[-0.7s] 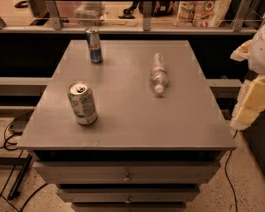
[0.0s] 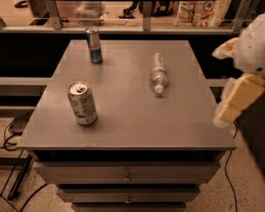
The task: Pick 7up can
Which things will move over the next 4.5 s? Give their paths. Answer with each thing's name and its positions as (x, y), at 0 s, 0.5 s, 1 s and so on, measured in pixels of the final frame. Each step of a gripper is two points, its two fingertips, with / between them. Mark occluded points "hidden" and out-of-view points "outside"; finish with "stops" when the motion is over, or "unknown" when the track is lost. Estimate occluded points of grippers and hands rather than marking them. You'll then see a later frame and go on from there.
green and silver 7up can: (82, 103) (82, 103) (82, 103) (82, 103) (82, 103) (82, 103) (82, 103) (84, 101) (89, 93) (101, 73)
robot gripper: (214, 55)/(219, 123) (182, 52)/(187, 120) (150, 50)/(155, 116) (129, 49)/(132, 112) (109, 48)/(109, 107) (87, 64)/(90, 117) (76, 77)/(81, 123) (73, 81)/(77, 118) (77, 77)/(79, 101) (90, 56)/(90, 80)

